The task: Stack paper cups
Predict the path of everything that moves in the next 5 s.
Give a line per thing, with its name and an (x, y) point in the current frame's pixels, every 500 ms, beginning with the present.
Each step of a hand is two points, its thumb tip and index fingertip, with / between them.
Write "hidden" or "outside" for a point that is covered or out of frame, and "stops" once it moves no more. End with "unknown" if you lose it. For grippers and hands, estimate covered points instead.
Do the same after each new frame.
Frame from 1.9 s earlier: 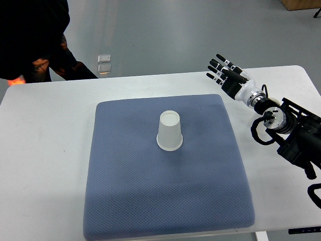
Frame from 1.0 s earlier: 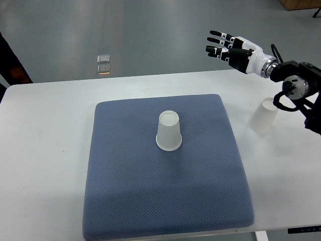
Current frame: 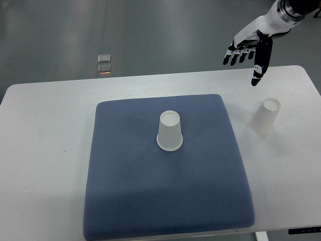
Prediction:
white paper cup: (265, 116) (265, 116) (265, 116) (265, 116) (265, 116) (266, 109) (267, 101) (268, 88) (255, 64) (220, 55) (177, 79)
black and white robot hand: (253, 85)/(224, 64) (277, 85)/(250, 63) (291, 87)/(270, 64) (281, 102)/(266, 79) (272, 115)/(259, 92) (272, 109)/(260, 89) (272, 102)/(261, 86) (274, 89)/(263, 76) (262, 65)/(247, 52) (227, 56)/(210, 44) (183, 79)/(165, 67)

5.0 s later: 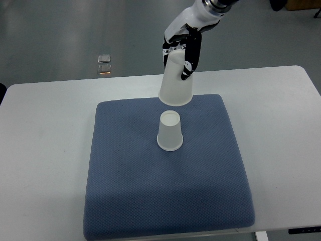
white paper cup: (177, 79) (163, 95) (166, 97) (170, 99) (173, 102) (173, 104) (170, 106) (166, 111) (165, 115) (167, 122) (168, 129)
black and white robot hand: (183, 79)/(165, 67) (168, 95)/(150, 83) (171, 98)/(155, 85) (175, 100)/(159, 88) (178, 103)/(163, 90) (177, 105)/(162, 93) (175, 108)/(160, 95) (171, 112)/(156, 100) (171, 111)/(156, 97) (174, 100)/(158, 82) (178, 89)/(160, 66)

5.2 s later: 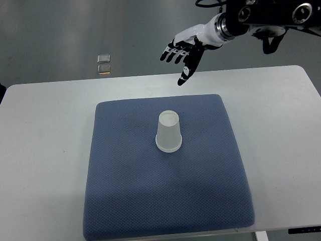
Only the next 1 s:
black and white robot hand: (179, 84)/(161, 60) (196, 12)/(189, 5) (227, 26)/(234, 21)

